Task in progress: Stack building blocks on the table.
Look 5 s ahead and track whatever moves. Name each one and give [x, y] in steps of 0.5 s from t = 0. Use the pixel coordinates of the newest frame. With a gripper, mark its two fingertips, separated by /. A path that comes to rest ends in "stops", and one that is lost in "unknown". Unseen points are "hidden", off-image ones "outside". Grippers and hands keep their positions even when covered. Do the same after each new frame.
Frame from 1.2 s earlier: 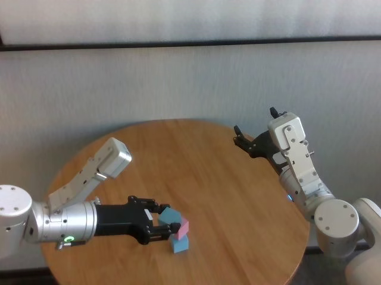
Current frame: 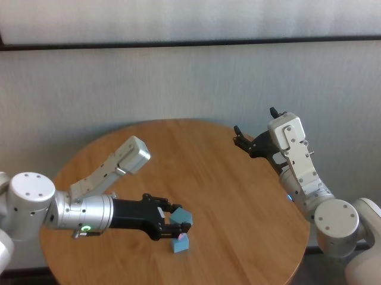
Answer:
robot's left gripper: [183, 206]/[191, 221] [182, 205]/[189, 221] [180, 203]/[187, 218] [181, 201]/[188, 217] [182, 202]/[189, 217] [182, 202]/[189, 217] [182, 200]/[190, 218] [180, 198]/[191, 223] [174, 199]/[186, 227] [148, 184]/[163, 210] [108, 138]/[133, 160]

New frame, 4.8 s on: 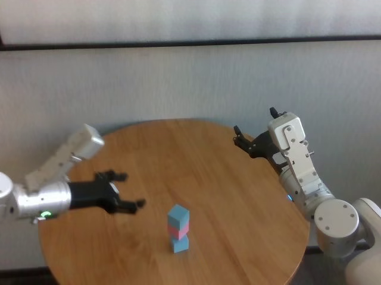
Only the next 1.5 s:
robot's left gripper: [125, 157]/[145, 181] [81, 117]/[113, 134] [65, 108]/[101, 122] [67, 108]/[102, 123]

